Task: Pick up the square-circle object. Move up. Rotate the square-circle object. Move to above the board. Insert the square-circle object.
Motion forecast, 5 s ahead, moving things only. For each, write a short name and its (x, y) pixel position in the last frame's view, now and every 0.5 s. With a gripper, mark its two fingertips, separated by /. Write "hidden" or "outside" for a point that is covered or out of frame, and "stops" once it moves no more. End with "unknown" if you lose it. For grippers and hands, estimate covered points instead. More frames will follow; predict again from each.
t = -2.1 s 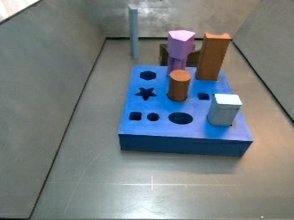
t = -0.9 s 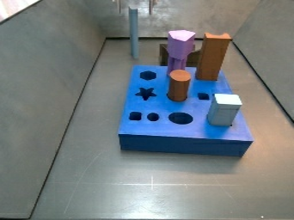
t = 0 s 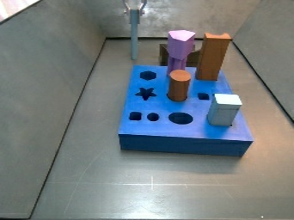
grey-blue two-pronged square-circle peg: (134, 34) (135, 31) (136, 25) (132, 14) (128, 5) (127, 16) (128, 33) (128, 40) stops
gripper: (142, 24)/(130, 24) (142, 24)/(130, 24) (143, 14)/(131, 14) (140, 1)/(127, 1) outside outside (136, 21)/(122, 20) (145, 29)/(116, 29) (145, 5)/(113, 5) (143, 4)/(113, 1) (141, 5)/(116, 0)

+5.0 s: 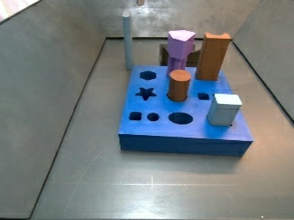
grey-blue two-pronged square-circle peg: (128, 40) (128, 40) (128, 40) (128, 40) (128, 40) (127, 37) (124, 21) (120, 0) (118, 0) (120, 0) (131, 0)
gripper: (141, 5)/(116, 0) (137, 6)/outside (131, 7)/outside (127, 8)/outside (127, 28)/(129, 18) (128, 33)/(129, 28) (124, 12)/(125, 8) outside outside outside outside

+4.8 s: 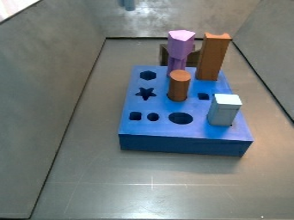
grey-blue two-pronged square-circle peg: (125, 0) (139, 0) (141, 0) (141, 0) (140, 8) (138, 47) (137, 63) (137, 69) (135, 76) (136, 77) (141, 77)
gripper: outside outside outside outside outside (156, 36)/(129, 35) (152, 56)/(126, 54) (154, 59)/(128, 58) (150, 68)/(125, 67) (152, 68)/(127, 67) (158, 68)/(134, 67)

